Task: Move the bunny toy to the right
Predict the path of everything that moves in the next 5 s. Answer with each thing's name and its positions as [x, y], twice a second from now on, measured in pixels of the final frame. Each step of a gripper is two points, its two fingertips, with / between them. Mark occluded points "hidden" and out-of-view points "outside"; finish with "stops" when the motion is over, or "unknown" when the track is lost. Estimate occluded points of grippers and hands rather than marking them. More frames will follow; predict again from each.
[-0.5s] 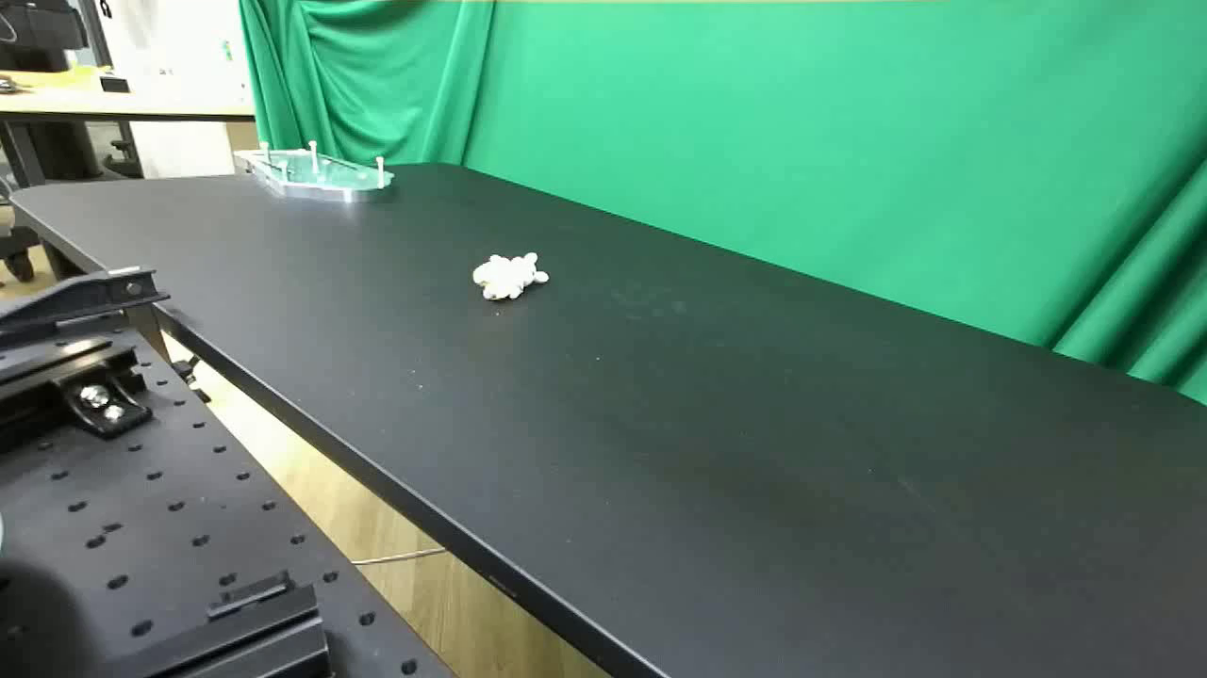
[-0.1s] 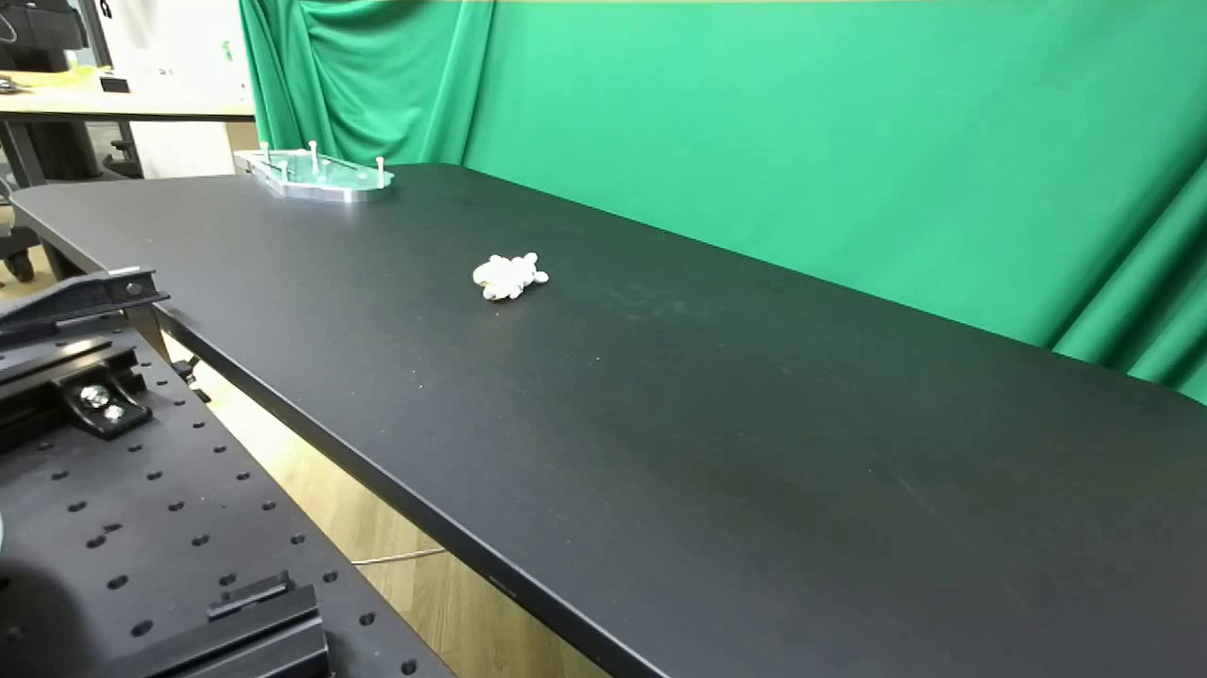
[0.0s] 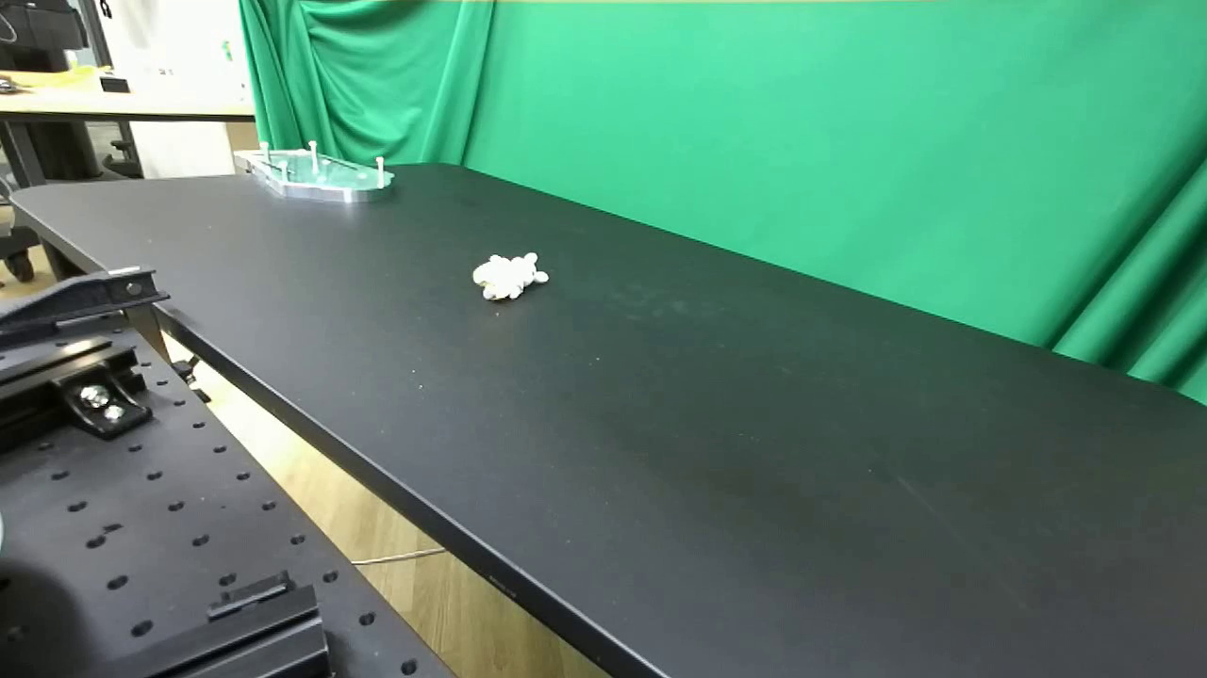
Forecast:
white plush bunny toy: [509, 277] [509, 277] [509, 277] [509, 277] [509, 277] [509, 277] [509, 277] [509, 277] [515, 275] [529, 270] [624, 245]
gripper: outside outside outside [702, 166]/[579, 163] [595, 207]/[500, 191] [574, 261]/[495, 238] [557, 275]/[487, 251] [546, 272]/[477, 249] [528, 295]/[488, 281] [537, 286]/[515, 278] [639, 261]/[615, 254]

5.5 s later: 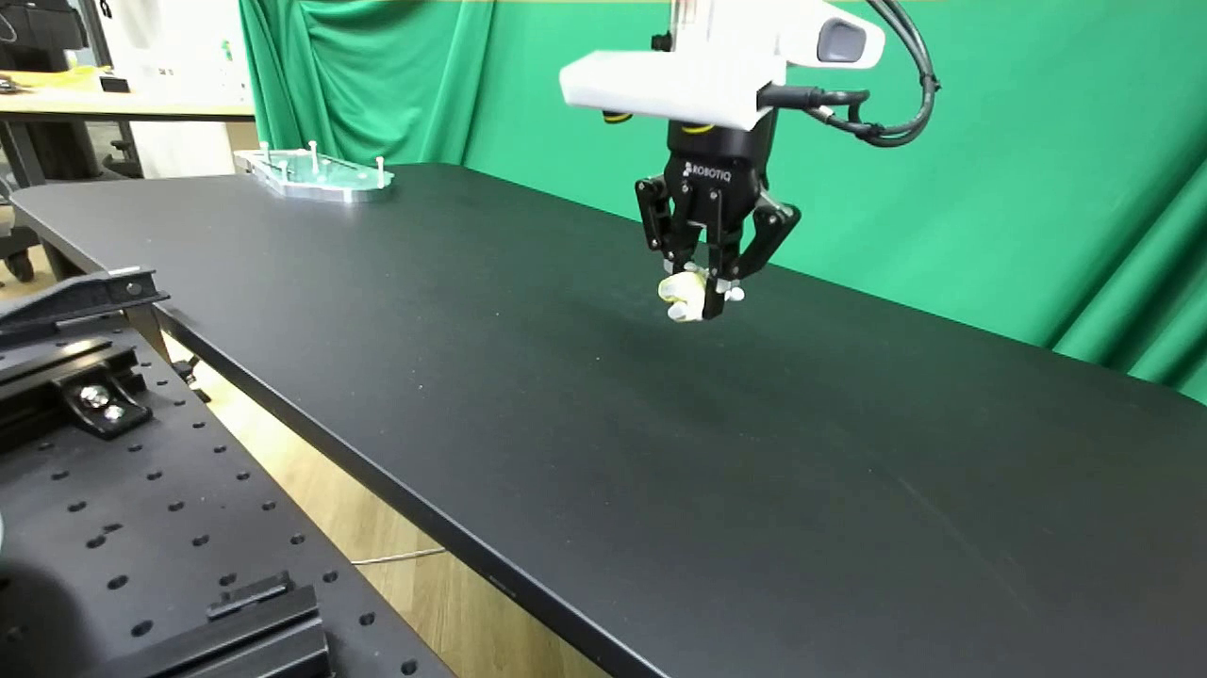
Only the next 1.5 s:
white plush bunny toy: [696, 292] [693, 322] [691, 352] [688, 380]
gripper: [711, 312]/[683, 301] [706, 361]/[677, 347] [714, 389]/[668, 366] [745, 374]/[657, 335]

